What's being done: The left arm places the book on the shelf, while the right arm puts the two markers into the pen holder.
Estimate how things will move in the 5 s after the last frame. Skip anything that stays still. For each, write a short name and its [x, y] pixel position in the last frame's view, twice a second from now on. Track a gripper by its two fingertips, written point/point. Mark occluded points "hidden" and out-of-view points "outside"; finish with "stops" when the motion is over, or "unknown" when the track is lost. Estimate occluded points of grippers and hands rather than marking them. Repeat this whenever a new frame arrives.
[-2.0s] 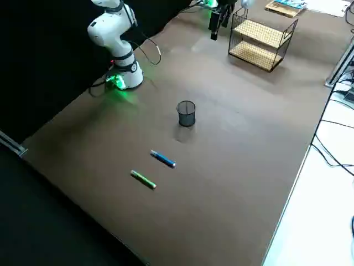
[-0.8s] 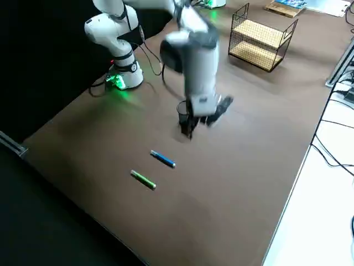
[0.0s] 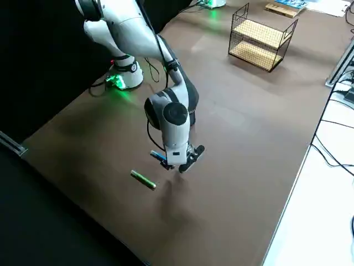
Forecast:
blue marker: [163, 159] [163, 159] [163, 159] [172, 140] [187, 110] [194, 100] [195, 105] [194, 108] [192, 110] [190, 111] [189, 111]
blue and white book: [290, 1] [290, 1] [290, 1] [291, 1] [293, 0] hidden hidden hidden [279, 10] [275, 15] [271, 21]
robot's left gripper: outside outside/[294, 2] outside/[293, 3] [296, 1]/[294, 3] outside outside outside outside [287, 4]/[286, 7] [283, 9]/[282, 12] [277, 19]/[276, 22]
robot's right gripper: [171, 167]/[179, 159] [168, 164]/[175, 157] [167, 165]/[170, 161] [168, 163]/[171, 160] [189, 125]/[191, 122] [208, 90]/[209, 86] [201, 99]/[200, 95] [203, 105]/[201, 101] [202, 108]/[198, 101] [202, 106]/[199, 100] [190, 112]/[190, 106]

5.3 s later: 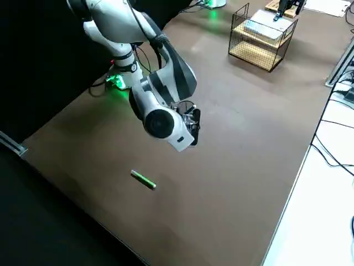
robot's left gripper: [276, 19]/[275, 24] [276, 18]/[273, 27] [282, 16]/[279, 26] [285, 17]/[282, 23] outside outside outside outside stops
robot's right gripper: [175, 131]/[176, 124] [154, 157]/[156, 150] [142, 169]/[144, 161] [139, 182]/[142, 175] [140, 184]/[145, 176] [138, 192]/[144, 183] [146, 189]/[154, 178] [148, 186]/[156, 177] [149, 184]/[152, 181] [162, 171]/[163, 167] [188, 118]/[189, 115]

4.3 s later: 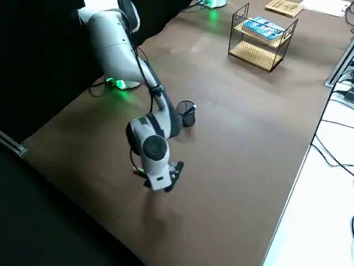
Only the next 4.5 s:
green marker: [146, 173] hidden hidden [191, 106] [190, 107] [189, 110] hidden hidden hidden [188, 111]
robot's right gripper: [153, 180]/[154, 177] [185, 134]/[186, 131] [194, 100]/[193, 96] [200, 97]/[197, 94] [196, 105]/[194, 102] [197, 110]/[191, 101] [197, 107]/[194, 96] [197, 98]/[199, 85] [202, 74]/[209, 59] [209, 47]/[219, 33]

